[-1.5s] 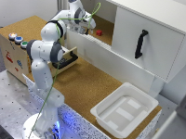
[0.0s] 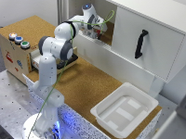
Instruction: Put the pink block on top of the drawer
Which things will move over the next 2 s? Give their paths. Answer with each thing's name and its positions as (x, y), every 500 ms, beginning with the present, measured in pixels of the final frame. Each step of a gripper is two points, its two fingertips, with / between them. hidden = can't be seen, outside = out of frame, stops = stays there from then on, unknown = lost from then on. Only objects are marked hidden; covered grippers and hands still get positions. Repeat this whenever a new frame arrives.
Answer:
small pinkish-red block: (98, 32) (96, 31) (91, 29) (82, 28) (74, 28)
gripper: (103, 32)/(95, 29) (99, 31)/(95, 29) (94, 28)/(91, 27) (85, 27)/(81, 26) (71, 27)/(68, 26)

